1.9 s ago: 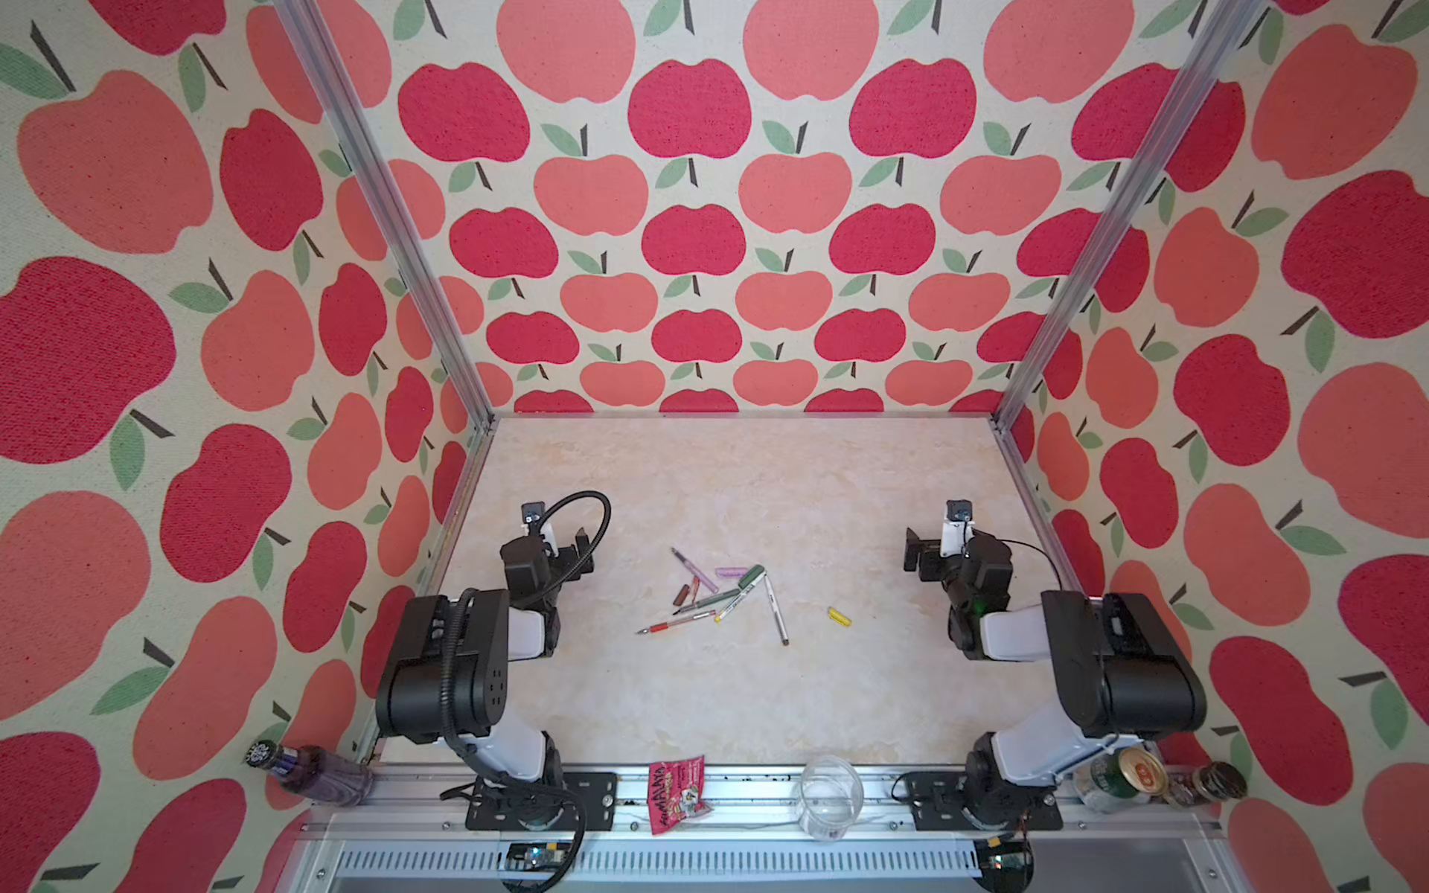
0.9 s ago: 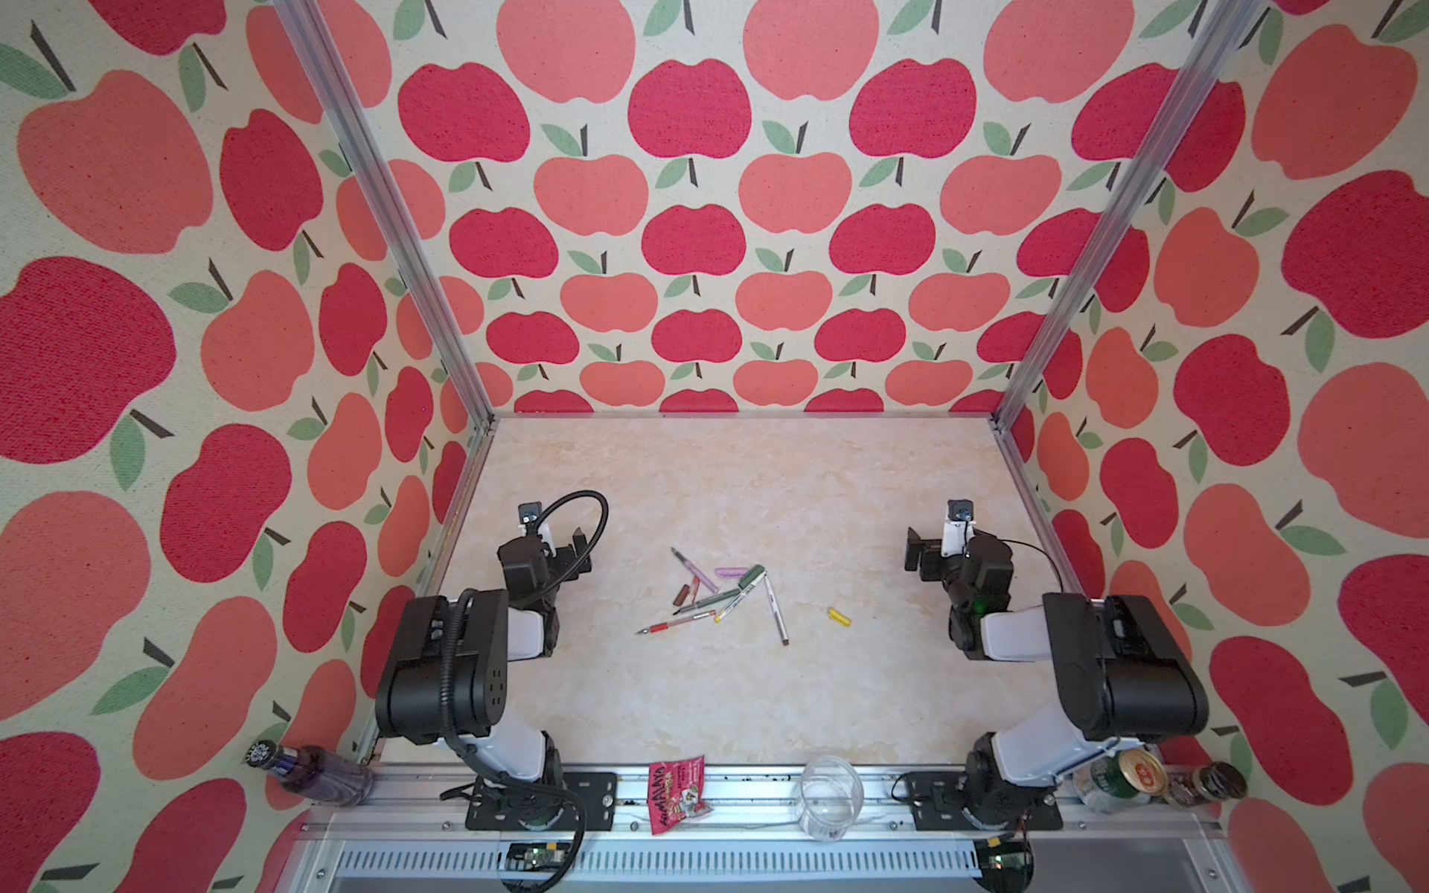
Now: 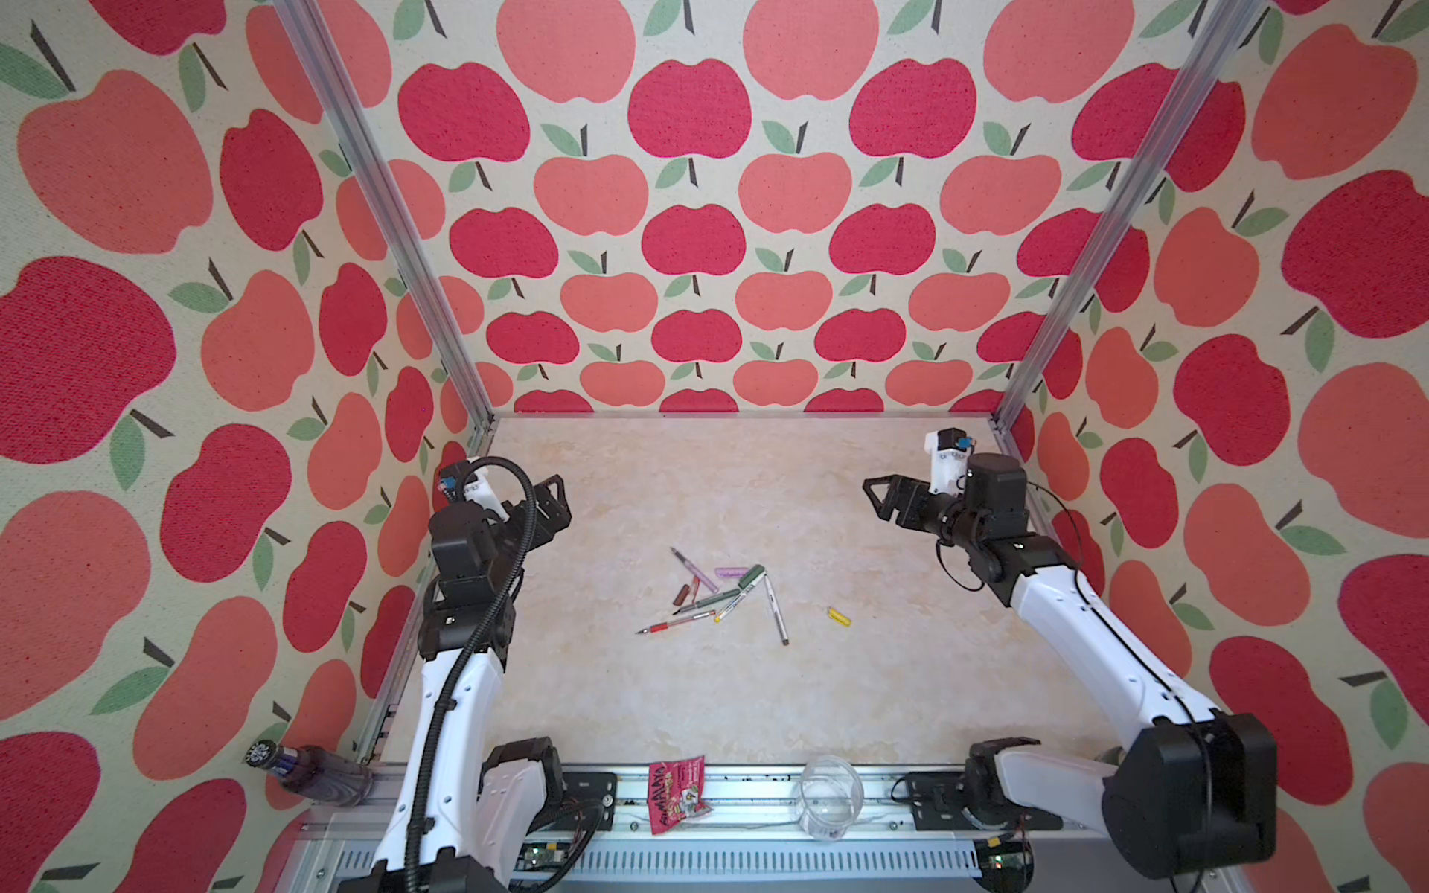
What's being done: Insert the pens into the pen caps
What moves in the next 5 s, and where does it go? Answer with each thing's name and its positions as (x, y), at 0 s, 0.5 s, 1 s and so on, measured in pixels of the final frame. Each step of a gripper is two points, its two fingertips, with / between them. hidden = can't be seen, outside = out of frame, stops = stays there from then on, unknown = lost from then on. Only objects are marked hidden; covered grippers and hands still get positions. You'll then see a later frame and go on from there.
pink pen: (694, 569) (694, 569) (694, 569) (694, 569) (694, 569) (694, 569) (694, 569) (694, 569) (694, 569) (717, 541) (746, 505)
robot's left gripper: (513, 503)/(561, 480) (624, 521)/(674, 531) (648, 543)/(695, 565) (648, 582)/(690, 569) (674, 569)/(705, 556) (679, 574)/(701, 562) (684, 579)/(700, 569) (685, 574)/(694, 568) (687, 569)/(691, 566) (700, 519)/(704, 516) (748, 503)/(752, 502)
robot's right gripper: (864, 484)/(899, 493) (790, 581)/(820, 572) (774, 575)/(805, 562) (766, 568)/(797, 554) (778, 574)/(811, 563) (785, 564)/(819, 555) (793, 567)/(828, 559) (795, 572)/(829, 564) (796, 569)/(830, 561) (797, 565)/(831, 559) (823, 487)/(850, 490)

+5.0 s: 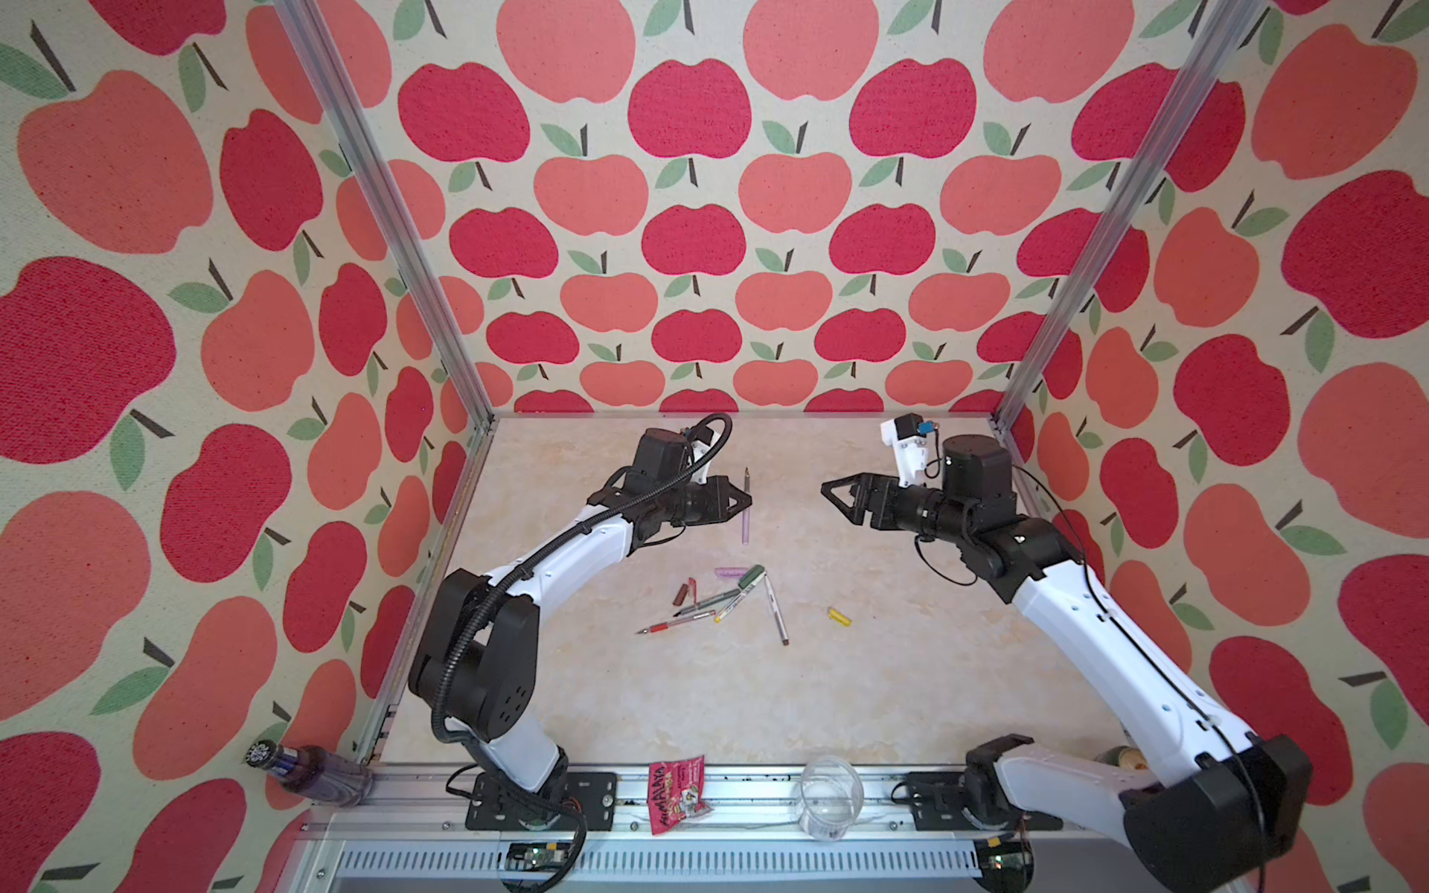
pink pen: (746, 505) (773, 513) (788, 518) (794, 519) (797, 518) (795, 518) (795, 520) (773, 515) (723, 511) (679, 559) (674, 575)
robot's left gripper: (748, 503)/(752, 502) (785, 508)/(788, 508) (793, 513)/(795, 514) (796, 514)/(799, 515) (799, 511)/(802, 512) (795, 510)/(807, 512) (794, 518)/(805, 520) (801, 524)/(804, 525) (725, 515)/(729, 515) (682, 566)/(686, 566) (681, 583)/(684, 582)
robot's right gripper: (823, 487)/(850, 490) (798, 485)/(818, 491) (788, 481)/(806, 487) (786, 482)/(794, 484) (784, 487)/(789, 489) (785, 488)/(789, 489) (784, 486)/(787, 487) (782, 489)/(785, 489) (792, 493)/(807, 493) (753, 547)/(774, 535) (728, 572)/(748, 551)

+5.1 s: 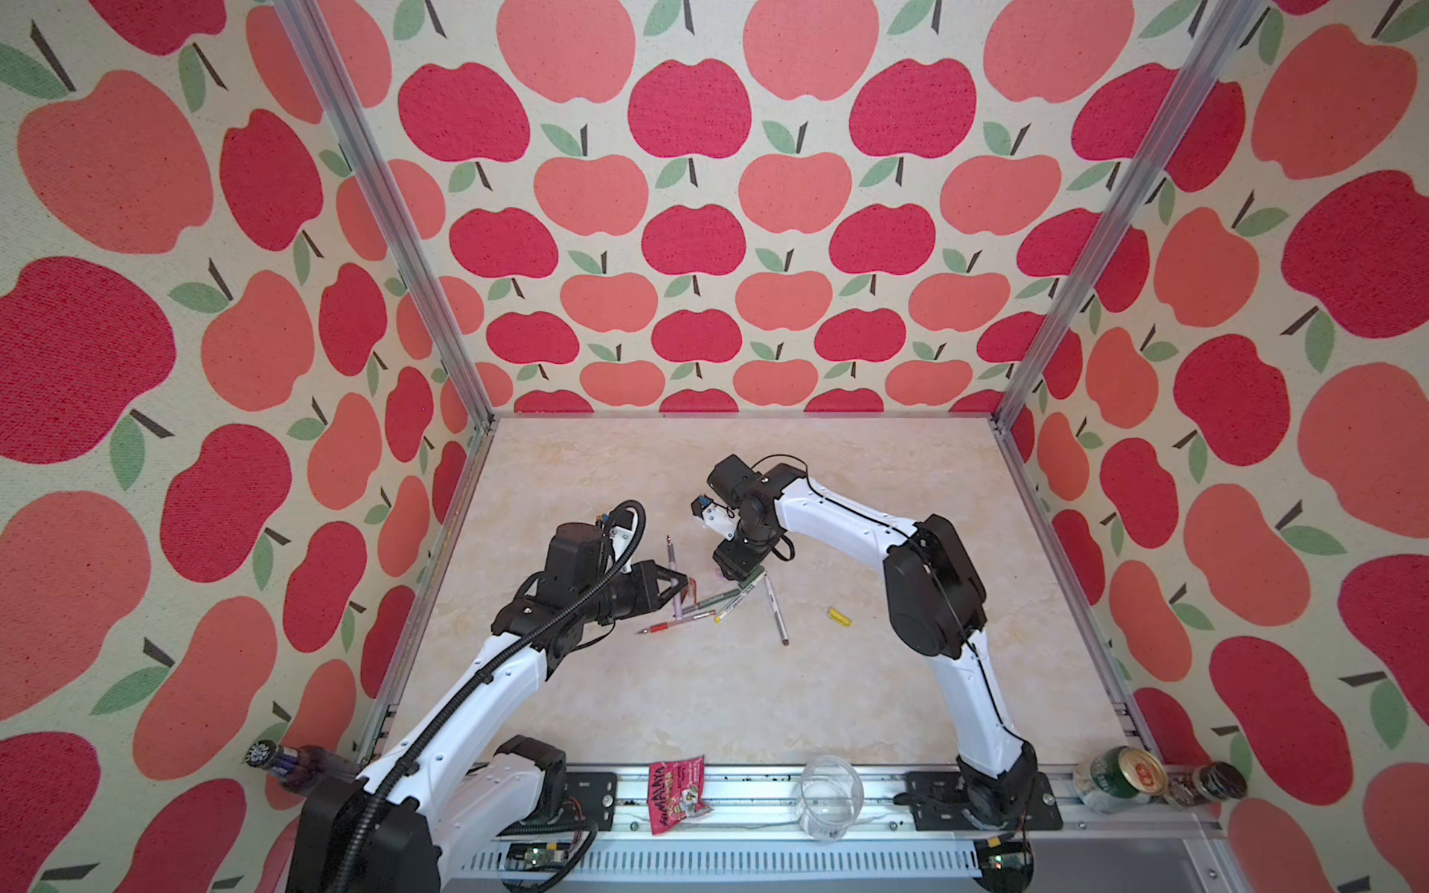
pink pen: (674, 576) (676, 573) (678, 570) (679, 567) (681, 567) (679, 567) (679, 567) (679, 565) (686, 567) (702, 565) (720, 563)
robot's left gripper: (682, 582)/(685, 581) (685, 581)/(689, 580) (687, 576)/(691, 575) (688, 574)/(691, 573) (689, 574)/(692, 573) (688, 573)/(692, 572) (688, 573)/(692, 571) (688, 573)/(692, 571) (693, 573)/(696, 572) (702, 585)/(706, 584) (725, 586)/(729, 586)
robot's right gripper: (728, 576)/(747, 554) (730, 576)/(747, 557) (726, 561)/(740, 547) (725, 555)/(739, 542) (714, 567)/(731, 548) (712, 567)/(728, 547) (718, 567)/(727, 556) (726, 559)/(731, 554) (733, 543)/(738, 541) (739, 527)/(744, 526) (748, 493)/(753, 492)

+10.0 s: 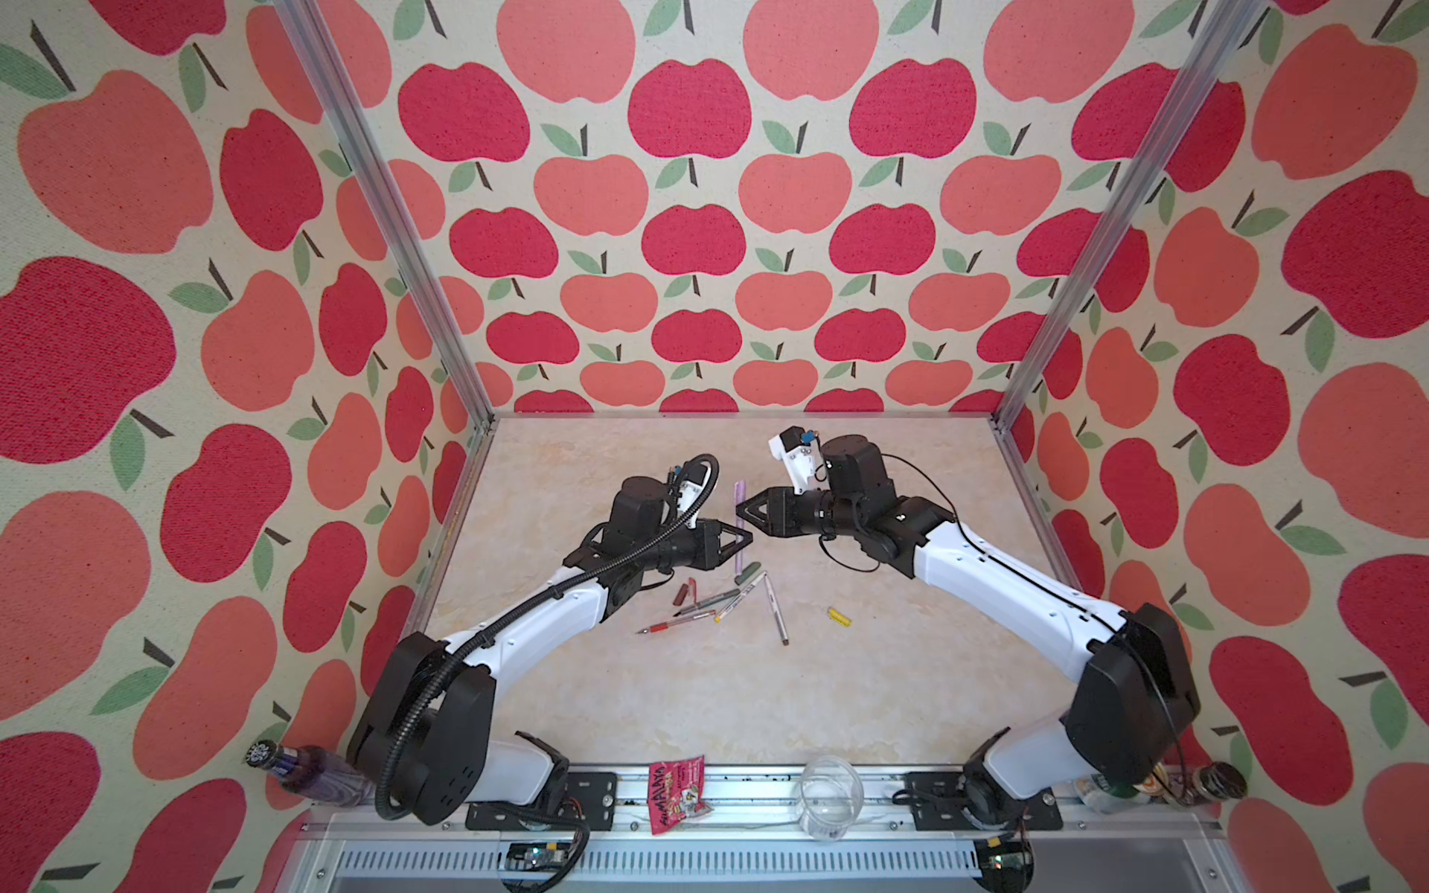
pink pen: (739, 536) (747, 553) (746, 552) (744, 547) (741, 543) (738, 540) (735, 536) (735, 531) (739, 516) (755, 521) (764, 517)
pink pen cap: (739, 498) (752, 515) (755, 514) (753, 511) (750, 509) (747, 507) (744, 505) (744, 500) (748, 478) (764, 483) (773, 480)

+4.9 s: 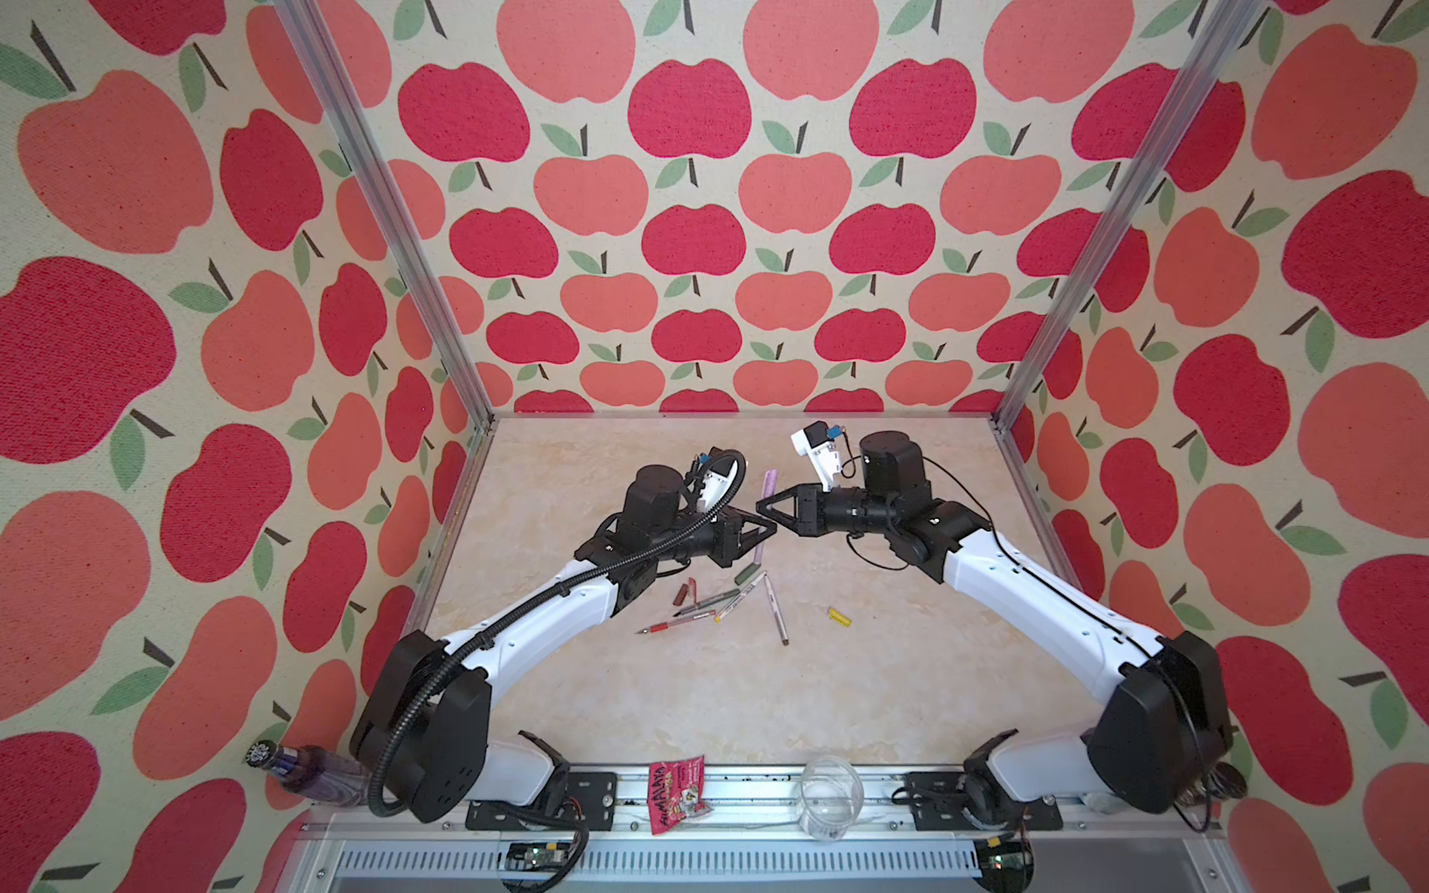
pink pen: (761, 520) (784, 500) (821, 507) (838, 517) (849, 529) (841, 538) (840, 537) (840, 536) (845, 538) (846, 538) hidden
pink pen cap: (770, 482) (793, 464) (823, 475) (838, 488) (847, 501) (845, 511) hidden hidden hidden hidden hidden
robot's left gripper: (772, 526)/(775, 528) (764, 523)/(779, 532) (736, 528)/(757, 543) (734, 531)/(755, 545) (732, 532)/(754, 546) (735, 533)/(757, 546) (736, 533)/(758, 546) (740, 534)/(761, 548) (737, 537)/(761, 552) (717, 531)/(754, 554) (629, 533)/(685, 542)
robot's right gripper: (758, 506)/(762, 506) (781, 488)/(785, 488) (818, 490)/(824, 490) (837, 525)/(843, 526) (849, 528)/(855, 529) (848, 526)/(857, 526) (844, 534)/(863, 535) (834, 533)/(851, 531) (842, 533)/(857, 530) (838, 521)/(858, 516) (788, 552)/(811, 542)

